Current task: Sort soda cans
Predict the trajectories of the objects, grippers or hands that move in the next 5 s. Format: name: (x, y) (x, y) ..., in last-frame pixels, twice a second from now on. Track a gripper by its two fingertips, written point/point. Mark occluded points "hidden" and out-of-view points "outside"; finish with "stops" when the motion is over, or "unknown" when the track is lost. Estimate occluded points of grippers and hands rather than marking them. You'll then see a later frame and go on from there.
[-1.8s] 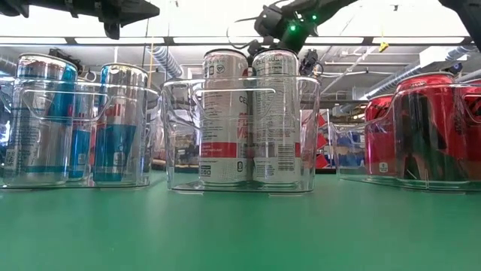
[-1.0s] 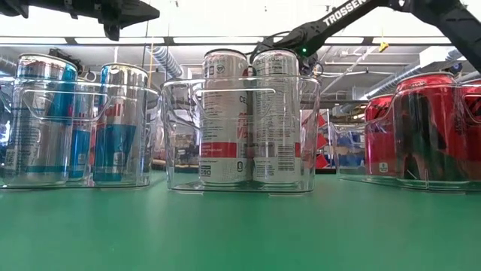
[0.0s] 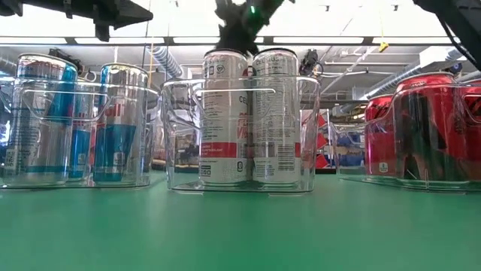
blue and silver Red Bull can: hidden (170, 64) (157, 100) (148, 125) (146, 131) (146, 131) (146, 131) (146, 131) (151, 131) (156, 131) (160, 130)
clear bin of Red Bull cans: (79, 133) (79, 133) (79, 133) (79, 133) (79, 133) (79, 133) (79, 133) (79, 133) (82, 134) (85, 134) (89, 135)
robot's left gripper: (154, 17)/(154, 17) (144, 15)/(144, 15) (141, 19)/(141, 19) (141, 20)/(141, 19) (141, 21)/(141, 20) (142, 21)/(142, 21) (143, 47)/(143, 47) (155, 110)/(155, 110) (177, 126)/(177, 126) (191, 122)/(191, 122) (195, 55)/(195, 55)
robot's right gripper: (214, 63)/(221, 68) (173, 25)/(182, 37) (149, 73)/(158, 83) (140, 75)/(150, 87) (138, 86)/(149, 98) (127, 75)/(141, 90) (183, 19)/(185, 24) (251, 14)/(251, 14) (285, 41)/(285, 41) (291, 41)/(291, 41) (303, 97)/(303, 97)

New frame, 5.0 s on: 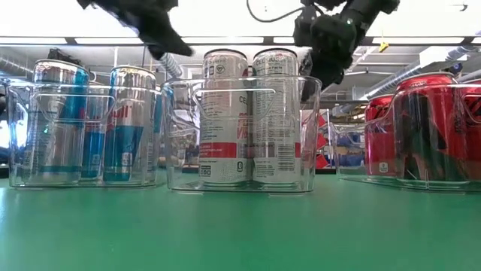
robot's left gripper: (195, 55)/(195, 55) (115, 90)/(115, 90) (98, 121)/(98, 121) (115, 123)/(115, 123) (113, 72)/(113, 72) (52, 39)/(52, 39) outside (2, 84)/(2, 84) (12, 79)/(12, 79) stops
robot's right gripper: (303, 97)/(303, 97) (309, 125)/(309, 125) (301, 136)/(301, 136) (290, 134)/(290, 134) (301, 74)/(301, 74) (333, 56)/(333, 56) (330, 95)/(330, 95) (318, 88)/(318, 88) (418, 57)/(418, 57) outside outside

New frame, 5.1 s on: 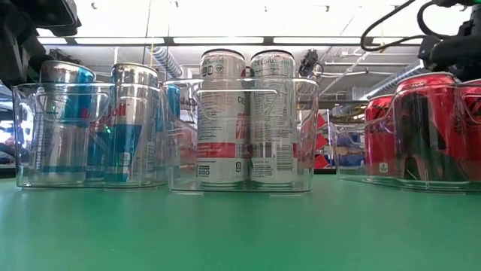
clear bin of Coca-Cola cans: (413, 139) (413, 139) (413, 139) (408, 138) (401, 136) (398, 135) (397, 136) (391, 138) (387, 139) stops
robot's left gripper: (13, 78)/(13, 78) (13, 78)/(13, 78) (13, 77)/(13, 77) (13, 77)/(13, 77) (18, 72)/(18, 72) (26, 57)/(26, 57) (35, 40)/(35, 40) (36, 41)/(36, 41) (40, 43)/(40, 43) (70, 1)/(70, 1) (144, 48)/(144, 48)
robot's right gripper: (479, 120)/(479, 120) (476, 125)/(476, 125) (462, 122)/(462, 122) (470, 138)/(470, 138) (435, 138)/(435, 138) (420, 98)/(420, 98) (455, 26)/(455, 26) (449, 100)/(449, 100) (387, 105)/(387, 105) (346, 34)/(346, 34) (317, 70)/(317, 70)

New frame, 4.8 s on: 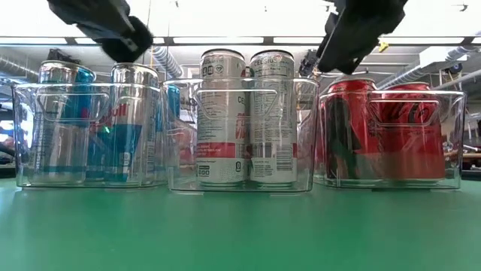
clear bin of Coca-Cola cans: (387, 139) (387, 139) (387, 139) (387, 139) (387, 139) (387, 139) (391, 138) (395, 137) stops
robot's left gripper: (123, 31)/(123, 31) (168, 79)/(168, 79) (183, 81)/(183, 81) (183, 10)/(183, 10) (191, 21)/(191, 21) (189, 32)/(189, 32) (188, 40)/(188, 40) (188, 42)/(188, 42) (189, 43)/(189, 43) (184, 27)/(184, 27) (170, 37)/(170, 37)
robot's right gripper: (323, 65)/(323, 65) (311, 78)/(311, 78) (311, 60)/(311, 60) (314, 34)/(314, 34) (319, 68)/(319, 68) (332, 115)/(332, 115) (340, 130)/(340, 130) (343, 130)/(343, 130) (347, 126)/(347, 126) (322, 90)/(322, 90) (322, 75)/(322, 75)

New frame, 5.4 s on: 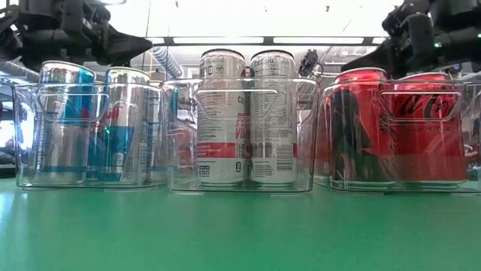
robot's left gripper: (152, 42)/(152, 42) (137, 43)/(137, 43) (129, 48)/(129, 48) (133, 68)/(133, 68) (135, 77)/(135, 77) (135, 89)/(135, 89) (136, 85)/(136, 85) stops
robot's right gripper: (340, 70)/(340, 70) (360, 68)/(360, 68) (379, 80)/(379, 80) (379, 83)/(379, 83) (381, 97)/(381, 97) stops

